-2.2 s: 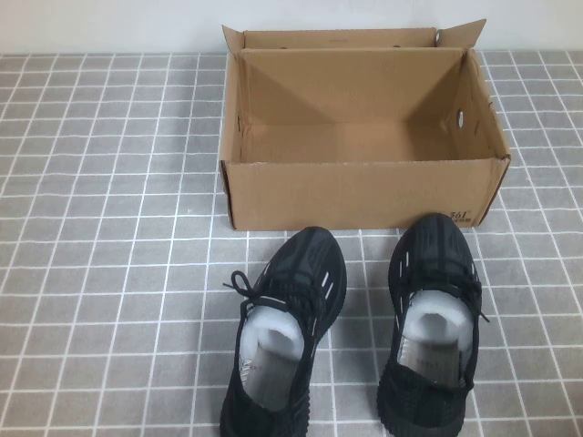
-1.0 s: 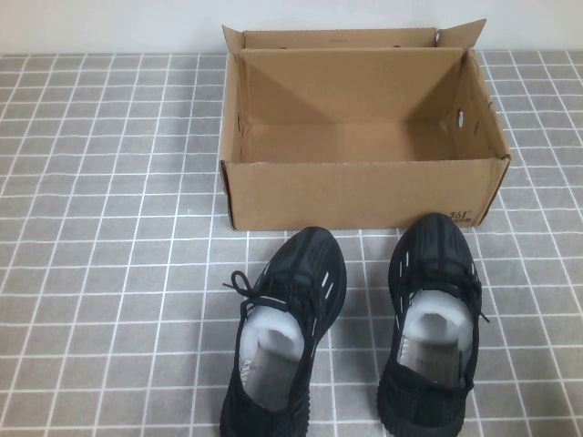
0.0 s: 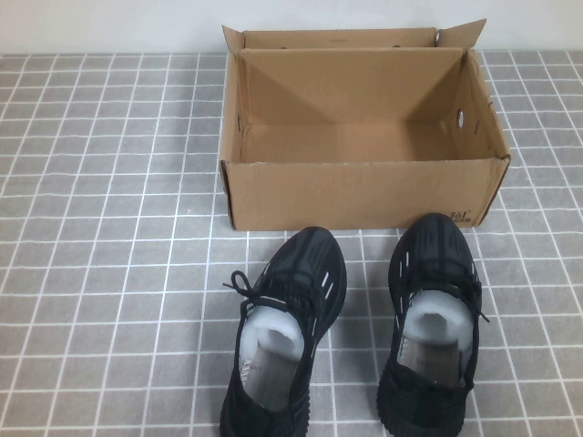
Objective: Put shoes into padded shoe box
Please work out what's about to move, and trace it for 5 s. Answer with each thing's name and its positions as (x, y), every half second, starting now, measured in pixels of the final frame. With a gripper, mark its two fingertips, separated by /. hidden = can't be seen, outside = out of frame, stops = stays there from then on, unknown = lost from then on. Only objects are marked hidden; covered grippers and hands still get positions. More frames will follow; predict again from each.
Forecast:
black sneaker: (431, 327) (431, 327) (431, 327) (431, 327) (431, 327) (431, 327) (431, 327) (431, 327) (428, 324) (421, 317) (387, 203)
robot's right gripper: outside outside outside outside outside outside (530, 317)/(530, 317) (472, 312)/(491, 280) (431, 298)/(450, 270) (439, 277)/(441, 274) (439, 125)/(442, 123)

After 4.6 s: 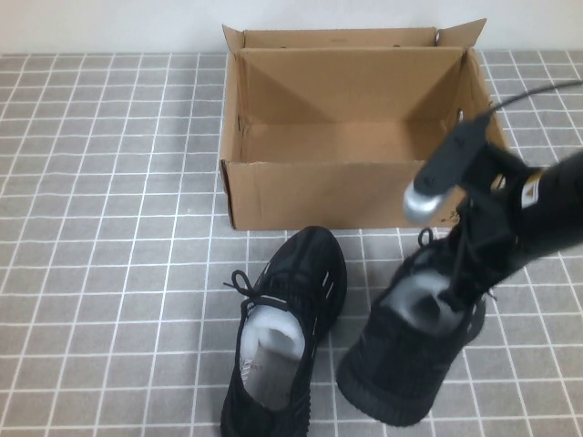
black sneaker: (420, 316) (379, 175) (336, 90) (328, 65) (336, 87) (343, 91) (351, 107) (354, 119) (355, 124) stops
robot's right gripper: (441, 259)/(442, 257) (436, 82)/(438, 81) outside outside outside (382, 35)/(384, 36) outside (365, 69)/(367, 70) outside outside outside

